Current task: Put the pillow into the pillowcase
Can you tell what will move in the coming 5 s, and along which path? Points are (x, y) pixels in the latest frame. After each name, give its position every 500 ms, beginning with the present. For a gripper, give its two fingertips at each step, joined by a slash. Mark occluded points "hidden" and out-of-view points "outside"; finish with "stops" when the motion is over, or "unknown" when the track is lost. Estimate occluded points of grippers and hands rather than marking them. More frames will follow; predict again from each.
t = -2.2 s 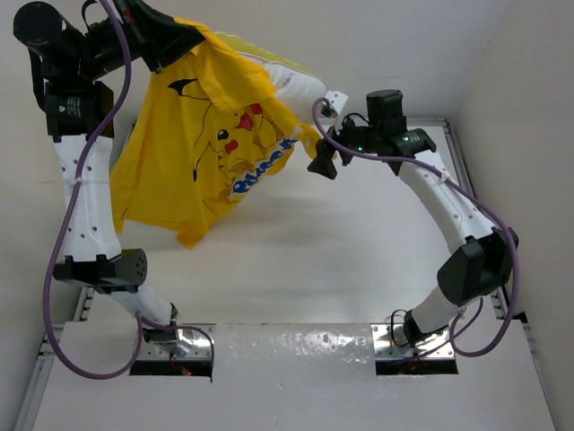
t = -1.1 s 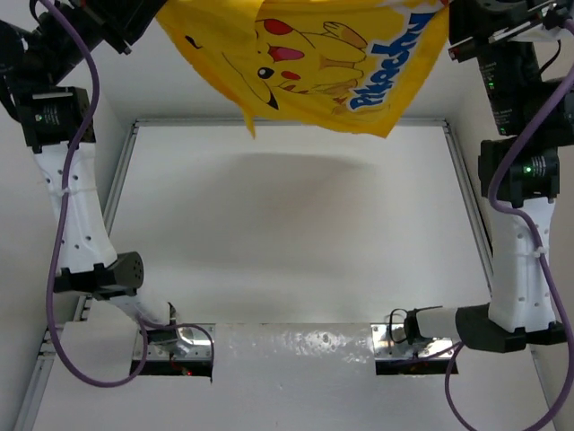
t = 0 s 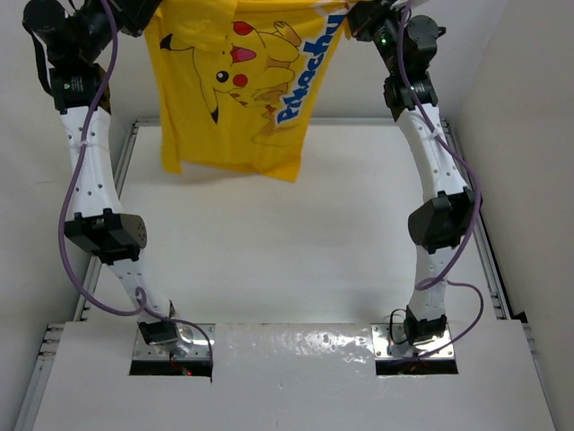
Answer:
yellow Pikachu pillowcase: (242, 83) (255, 167) (252, 186) (248, 204) (214, 202) (218, 199) (222, 196) (225, 195) (229, 200) (242, 214) (239, 222)
white pillow with green band: hidden (260, 160) (249, 167) (237, 174) (193, 179) (197, 178) (201, 178) (208, 180) (218, 188) (224, 204) (221, 210)
robot's left gripper: outside (174, 120)/(195, 147) (212, 195)/(221, 210) (215, 213)/(225, 227) (240, 179)/(258, 202) (232, 197)/(232, 198) (238, 157)/(239, 158) (253, 160)/(253, 160) (267, 158)/(268, 158) (253, 194)/(253, 194) (278, 224)/(278, 225)
robot's right gripper: outside (327, 166)/(351, 155) (329, 214)/(351, 215) (287, 168)/(288, 168) (300, 160)/(324, 166) (315, 198)/(332, 202) (268, 183)/(275, 183) (256, 176)/(272, 181) (263, 175)/(263, 175) (335, 196)/(335, 196) (333, 194)/(333, 194)

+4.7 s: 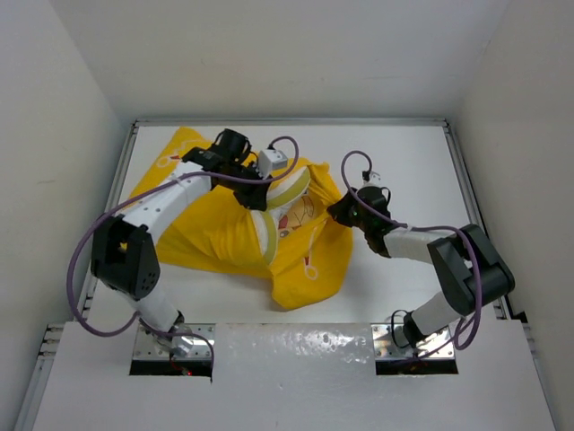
yellow Pikachu pillowcase: (242, 219) (237, 224) (230, 224) (230, 223) (231, 221) (238, 220) (242, 217) (245, 202) (246, 194) (244, 192) (239, 187)
white pillow with green band: (224, 207) (219, 212) (215, 210) (215, 209) (216, 208) (221, 207) (224, 205) (227, 188) (229, 180) stops
robot's left gripper: (262, 206)/(263, 206) (275, 234)/(275, 235) (275, 229)/(275, 230) (278, 223)/(279, 224) (280, 220)/(280, 221) (279, 232)/(279, 233) (290, 226)/(290, 229) (287, 199)/(295, 210) (288, 172)/(289, 173) (272, 207)/(284, 225) (270, 194)/(270, 194)
robot's right gripper: (331, 207)/(331, 207) (339, 172)/(339, 172) (328, 188)/(332, 188) (306, 224)/(319, 225) (311, 215)/(316, 216) (342, 202)/(342, 202) (333, 188)/(333, 188) (317, 192)/(317, 192) (331, 194)/(333, 194) (305, 209)/(320, 211) (311, 223)/(311, 223)

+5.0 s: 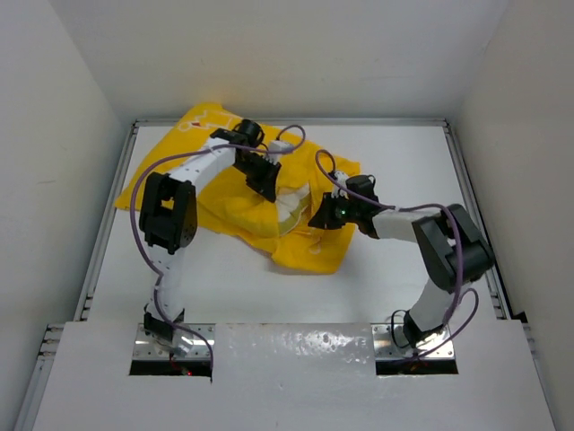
yellow Pikachu pillowcase: (239, 187) (239, 186) (241, 182) (244, 174) (239, 170) (236, 175) (235, 182) (233, 181) (247, 179) stops
robot's left gripper: (272, 198)/(272, 198) (293, 202)/(300, 217) (287, 200)/(287, 200) (294, 196)/(308, 212) (248, 128)/(254, 132) (246, 147)/(253, 161) (235, 147)/(243, 166) (236, 158)/(246, 176) (230, 160)/(243, 181) (166, 154)/(176, 158) (126, 220)/(154, 226)
robot's right gripper: (310, 223)/(310, 223) (308, 222)/(308, 222) (303, 223)/(303, 223) (306, 174)/(306, 174) (365, 144)/(366, 144) (323, 192)/(342, 187) (296, 205)/(317, 201) (284, 198)/(284, 198) (329, 184)/(329, 184) (335, 167)/(354, 164) (333, 248)/(359, 242)

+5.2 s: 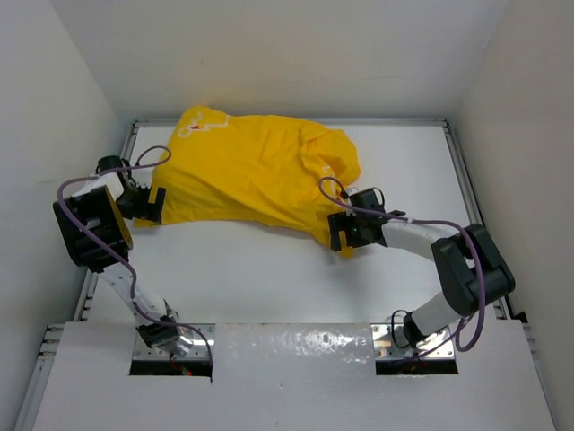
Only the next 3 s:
yellow Pikachu pillowcase: (251, 177) (256, 156) (251, 174) (274, 188) (276, 200) (288, 191) (294, 185)
robot's left gripper: (134, 218)/(160, 222) (159, 207)/(159, 207) (80, 76)/(80, 76) (101, 120)/(101, 120) (110, 133)/(110, 133) (154, 117)/(167, 118) (100, 142)/(130, 139)
robot's right gripper: (333, 245)/(359, 240) (362, 209)/(362, 209) (421, 102)/(421, 102) (445, 131)/(445, 131) (468, 149)/(468, 149) (388, 101)/(419, 102) (423, 115)/(457, 123)

